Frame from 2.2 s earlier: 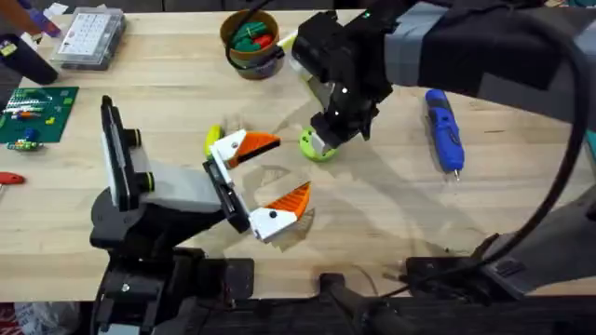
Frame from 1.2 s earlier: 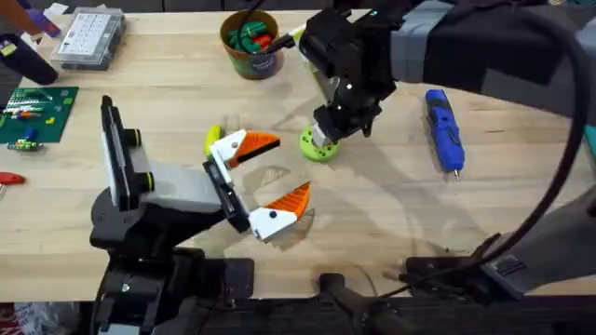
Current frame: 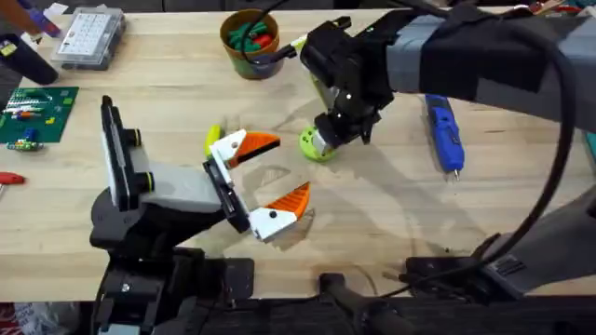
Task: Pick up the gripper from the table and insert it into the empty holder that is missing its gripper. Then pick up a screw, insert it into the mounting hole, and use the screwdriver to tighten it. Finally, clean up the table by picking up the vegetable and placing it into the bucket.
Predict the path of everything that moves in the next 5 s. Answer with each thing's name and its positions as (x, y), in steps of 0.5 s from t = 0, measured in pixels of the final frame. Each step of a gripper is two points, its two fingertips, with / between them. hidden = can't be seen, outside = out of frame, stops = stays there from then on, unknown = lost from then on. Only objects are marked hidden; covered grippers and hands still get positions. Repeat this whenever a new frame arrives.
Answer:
small dark screw: hidden hidden hidden hidden hidden (336, 93) (336, 72) hidden hidden hidden hidden
robot's right gripper: (329, 147)/(342, 139) (333, 144)/(338, 141) (334, 142)/(335, 141) (334, 141)/(334, 141) (335, 134)/(335, 134) (340, 89)/(340, 89) (329, 68)/(329, 68) (282, 78)/(282, 78) (239, 107)/(239, 107) (238, 118)/(238, 118) (238, 120)/(238, 120)

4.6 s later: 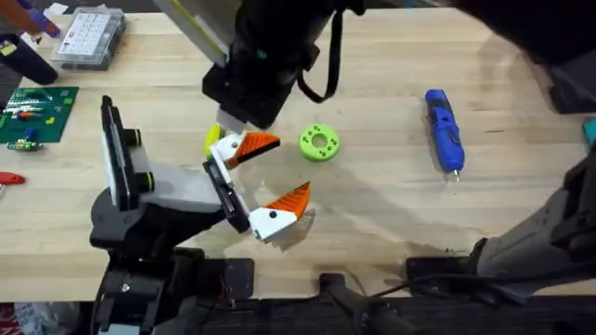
robot's right gripper: (238, 119)/(238, 119) (238, 120)/(238, 120) (230, 134)/(230, 134) (232, 139)/(232, 139) stops

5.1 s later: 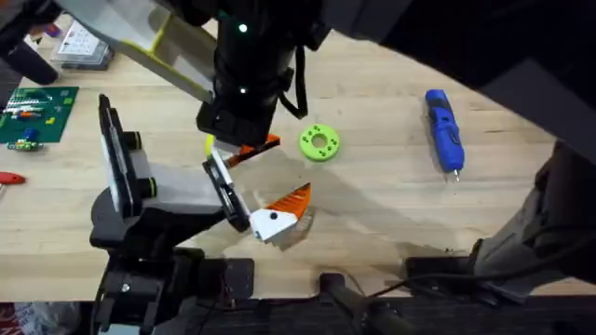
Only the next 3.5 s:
robot's right gripper: (233, 138)/(233, 138) (233, 138)/(233, 138) (233, 138)/(233, 138) (234, 143)/(234, 143) (234, 144)/(234, 144) (234, 144)/(234, 144) (232, 152)/(237, 138) (233, 165)/(252, 112)

